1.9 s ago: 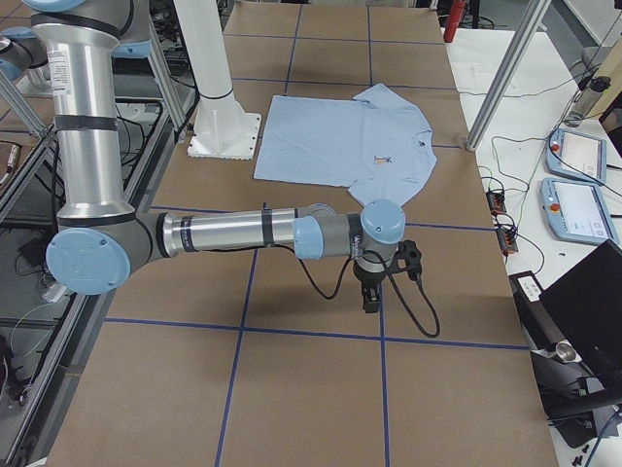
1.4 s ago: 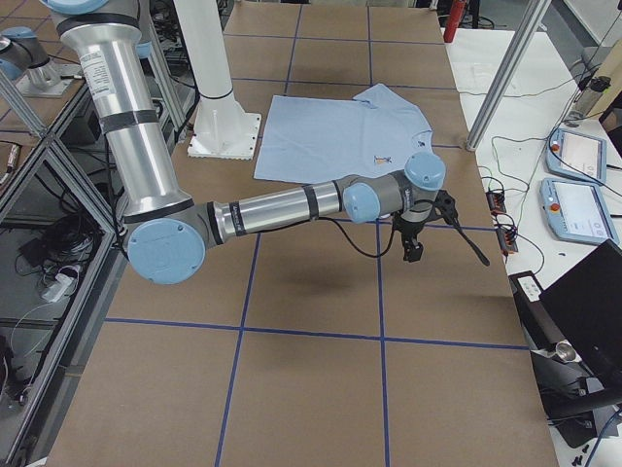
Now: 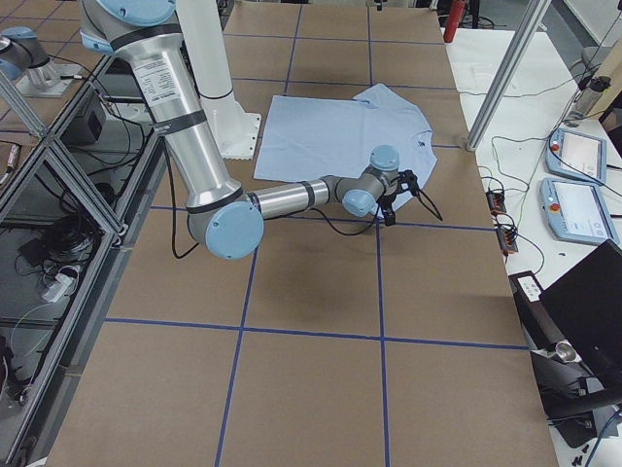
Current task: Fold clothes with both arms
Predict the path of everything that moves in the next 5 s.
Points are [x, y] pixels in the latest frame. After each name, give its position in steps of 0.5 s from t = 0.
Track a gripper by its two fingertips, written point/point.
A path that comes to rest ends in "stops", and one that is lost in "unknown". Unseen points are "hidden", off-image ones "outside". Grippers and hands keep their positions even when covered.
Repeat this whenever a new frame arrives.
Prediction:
robot's left gripper: [384, 3]/[379, 11] [384, 4]/[379, 12] [384, 5]/[379, 13] [385, 5]/[379, 14] [385, 7]/[379, 15] [386, 8]/[380, 16] [387, 8]/[382, 16] [387, 27]/[386, 34] [381, 58]/[384, 66] [381, 72]/[385, 81] [377, 78]/[381, 87]
robot's right gripper: [380, 203]/[388, 224] [378, 204]/[385, 222] [383, 212]/[384, 215] [388, 201]/[388, 201] [384, 176]/[385, 177] [400, 154]/[400, 154] [401, 146]/[405, 156] [394, 134]/[398, 150] [382, 135]/[383, 151] [373, 145]/[374, 163] [372, 151]/[373, 169]

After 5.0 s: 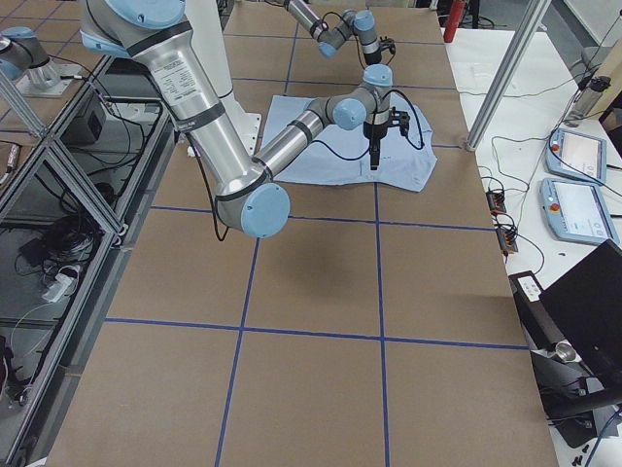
robot's left gripper: [377, 78]/[381, 88] [376, 82]/[379, 90] [378, 86]/[379, 88] [382, 89]/[382, 89] [388, 106]/[388, 106] [393, 121]/[393, 121] [395, 124]/[396, 125] [394, 119]/[398, 125] [376, 97]/[379, 106] [355, 67]/[354, 76] [348, 58]/[346, 67]
robot's right gripper: [372, 151]/[373, 169] [373, 152]/[373, 170] [373, 152]/[373, 170] [373, 153]/[374, 171] [373, 153]/[373, 171] [372, 155]/[373, 173] [371, 156]/[371, 174] [371, 156]/[370, 173] [348, 150]/[345, 168] [303, 153]/[298, 170] [274, 157]/[267, 173]

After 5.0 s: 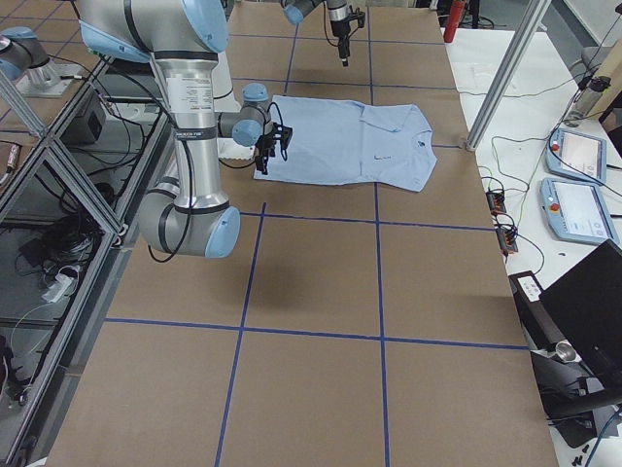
robot's left gripper: [348, 58]/[346, 67] [347, 58]/[345, 67] [348, 59]/[345, 68] [348, 59]/[346, 68] [348, 59]/[346, 68] [348, 60]/[346, 69] [345, 61]/[344, 70] [307, 78]/[311, 87] [280, 89]/[285, 99] [275, 92]/[280, 102] [275, 93]/[279, 102]
robot's right gripper: [272, 158]/[266, 174] [264, 168]/[257, 183] [261, 171]/[256, 182] [260, 172]/[255, 181] [258, 172]/[255, 180] [256, 175]/[256, 176] [259, 173]/[259, 173] [263, 162]/[263, 162] stops

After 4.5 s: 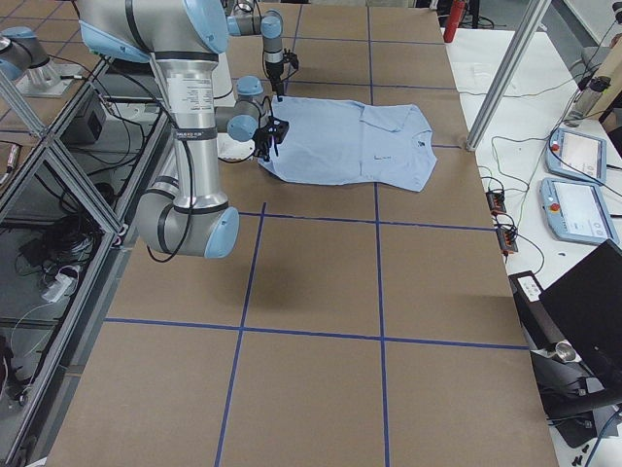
light blue T-shirt: [347, 142] [347, 142] [348, 142] [348, 142] [348, 141] [339, 140] [324, 138] [322, 139] [332, 142] [341, 144] [347, 143]
robot's left gripper: [274, 92]/[280, 102] [275, 93]/[279, 102] [276, 97]/[278, 101] [277, 97]/[277, 97] [276, 92]/[276, 92] [265, 84]/[265, 84] [252, 76]/[252, 76] [251, 75]/[251, 75] [275, 73]/[275, 73] [299, 79]/[299, 79] [328, 75]/[328, 75]
robot's right gripper: [267, 161]/[267, 161] [268, 161]/[267, 161] [268, 161]/[268, 162] [268, 162]/[268, 163] [268, 162]/[268, 163] [254, 160]/[254, 161] [231, 157]/[231, 158] [234, 158]/[234, 158] [274, 155]/[274, 155] [315, 156]/[315, 156] [338, 151]/[338, 151]

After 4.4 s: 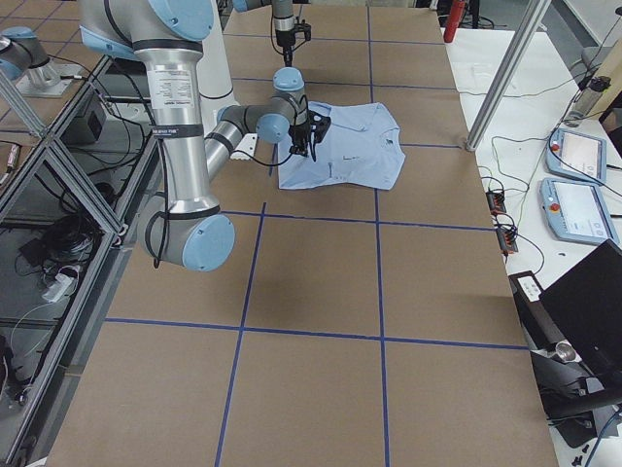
light blue T-shirt: [339, 144] [345, 143] [351, 143] [356, 142] stops
robot's left gripper: [290, 76]/[290, 76] [320, 78]/[320, 78] [344, 78]/[344, 78] [360, 84]/[360, 84] [370, 92]/[370, 92] [378, 91]/[378, 91] [380, 92]/[380, 92] [381, 93]/[381, 93] [381, 92]/[382, 94] [378, 85]/[385, 95] [378, 82]/[385, 92]
robot's right gripper: [305, 155]/[304, 155] [331, 154]/[331, 154] [360, 152]/[360, 153] [387, 161]/[387, 162] [396, 165]/[396, 165] [397, 168]/[397, 168] [398, 172]/[398, 172] [398, 170]/[398, 171] [398, 168]/[395, 176] [393, 162]/[387, 182] [362, 166]/[355, 186]

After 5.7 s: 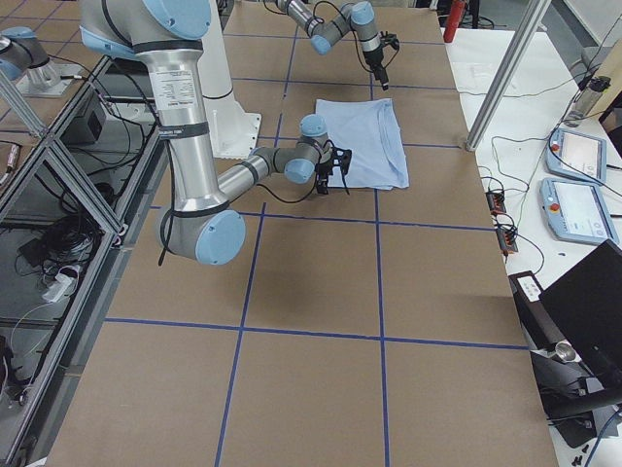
light blue T-shirt: [361, 144] [352, 150] [344, 157] [335, 163] [323, 167] [310, 170] stops
robot's left gripper: [378, 81]/[385, 90] [378, 80]/[385, 89] [378, 80]/[385, 89] [377, 79]/[384, 88] [376, 80]/[383, 88] [369, 81]/[376, 89] [331, 94]/[340, 101] [302, 110]/[312, 118] [301, 111]/[311, 120] [303, 115]/[309, 119] [314, 114]/[314, 114]
robot's right gripper: [330, 175]/[326, 194] [326, 180]/[324, 188] [321, 184]/[321, 184] [280, 190]/[280, 191] [244, 183]/[244, 183] [247, 172]/[245, 182] [288, 154]/[282, 176] [304, 146]/[297, 168] stops

